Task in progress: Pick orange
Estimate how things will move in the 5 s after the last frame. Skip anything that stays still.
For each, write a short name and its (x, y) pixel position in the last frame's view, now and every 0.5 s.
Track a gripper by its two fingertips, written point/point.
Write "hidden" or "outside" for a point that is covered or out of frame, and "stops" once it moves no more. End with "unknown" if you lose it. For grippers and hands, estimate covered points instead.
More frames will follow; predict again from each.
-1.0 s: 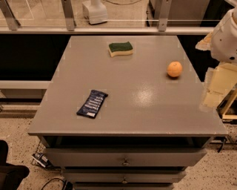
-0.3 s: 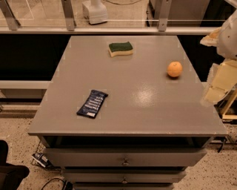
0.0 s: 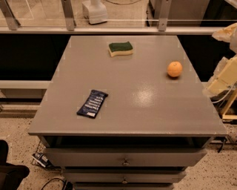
orange: (174, 69) (174, 69) (174, 69) (174, 69) (174, 69) (174, 69) (174, 69) (174, 69) (174, 69) (170, 70) (166, 71)
robot gripper: (206, 93)/(213, 36) (193, 80)/(213, 34) (183, 75)/(209, 37) (182, 76)/(207, 39) (178, 77)/(200, 43) (175, 82)/(194, 49) (170, 84)/(187, 54) (165, 84)/(180, 57) (160, 83)/(174, 59) (159, 79)/(170, 62) (158, 75)/(165, 64)

